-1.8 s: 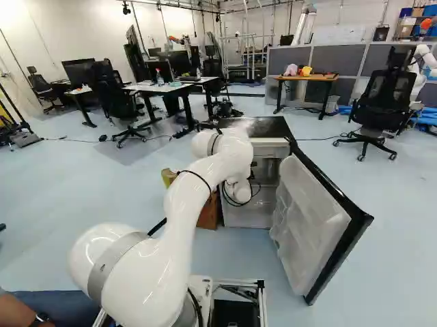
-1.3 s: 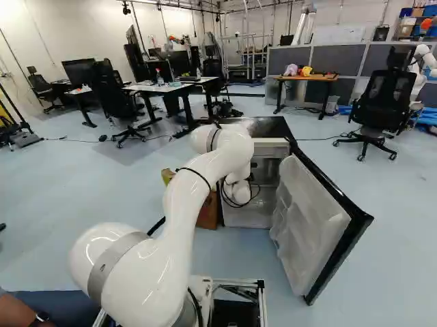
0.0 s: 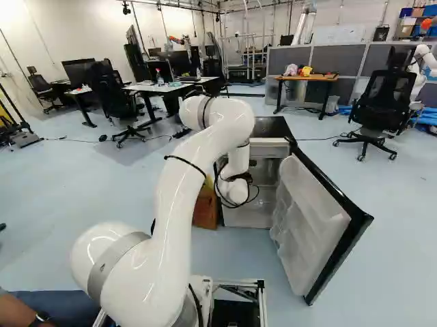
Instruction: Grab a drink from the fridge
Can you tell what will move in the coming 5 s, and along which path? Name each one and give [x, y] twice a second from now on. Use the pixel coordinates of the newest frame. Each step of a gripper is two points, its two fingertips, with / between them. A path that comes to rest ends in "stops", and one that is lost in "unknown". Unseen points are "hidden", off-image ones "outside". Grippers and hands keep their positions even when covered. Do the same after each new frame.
red soda can: hidden hidden hidden [238, 176] [238, 172] [237, 169] [237, 165] [236, 161] [235, 157] [235, 152] [235, 145]
robot gripper: [235, 178]/[245, 178] [234, 178]/[244, 178] [233, 178]/[244, 178] [232, 178]/[244, 178] [231, 174]/[244, 174] [231, 171]/[243, 171] [230, 167]/[243, 167] [230, 163]/[243, 163] [229, 159]/[242, 159] [228, 154]/[242, 154] [228, 146]/[241, 146]

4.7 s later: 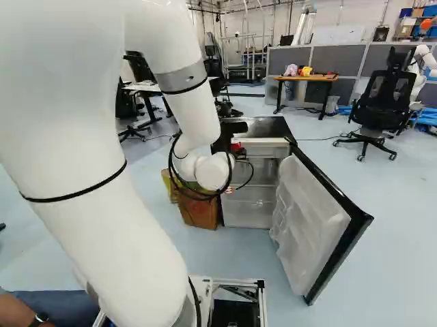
red soda can: [235, 151] [234, 141] [233, 130] [232, 122] [232, 119] [235, 119] [237, 120] stops
robot gripper: [228, 152]/[242, 152] [227, 142]/[241, 142] [226, 132]/[239, 132] [225, 124]/[239, 124] [226, 121]/[239, 121] [228, 121]/[240, 121] [231, 121]/[242, 121] [232, 122]/[244, 122] [232, 122]/[246, 122] [229, 122]/[250, 122] [227, 123]/[252, 123]

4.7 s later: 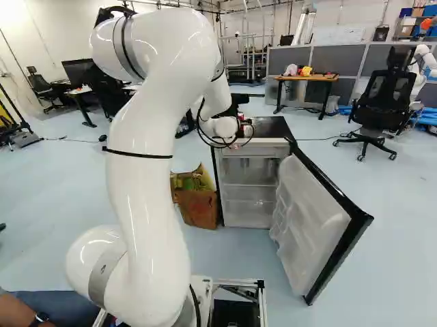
robot gripper: [227, 122]/[251, 122] [227, 123]/[253, 123] [226, 125]/[254, 125] [226, 127]/[256, 127] [231, 126]/[263, 127] [240, 126]/[274, 129] [251, 126]/[286, 132] [262, 127]/[298, 135] [275, 127]/[312, 139] [283, 131]/[322, 146] [289, 138]/[327, 156]

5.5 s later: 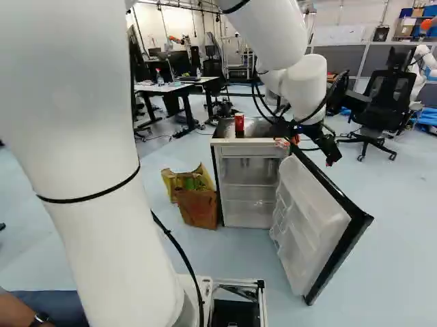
robot gripper: [293, 144]/[327, 166] [302, 144]/[335, 168] [310, 145]/[343, 169] [319, 146]/[350, 171] [327, 150]/[356, 176] [333, 156]/[360, 183] [333, 164]/[360, 191] [332, 169]/[357, 196] [330, 170]/[355, 198] [325, 172]/[350, 201] [318, 172]/[342, 201]

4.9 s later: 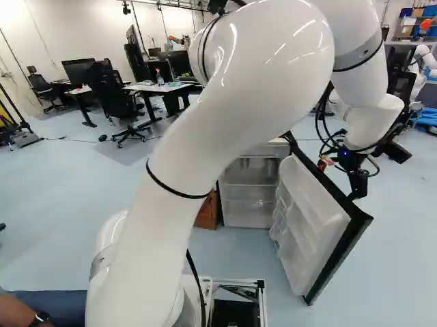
black mini fridge door with white lining: [315, 223] [298, 224] [282, 221] [268, 215] [260, 210] [255, 205] [252, 201] [252, 198] [252, 195] stops
robot gripper: [320, 172]/[344, 201] [310, 173]/[333, 201] [300, 173]/[323, 201] [290, 173]/[312, 200] [279, 173]/[300, 199] [268, 175]/[290, 199] [258, 179]/[283, 199] [250, 182]/[279, 199] [242, 185]/[274, 195] [236, 184]/[269, 188] [233, 182]/[266, 184]

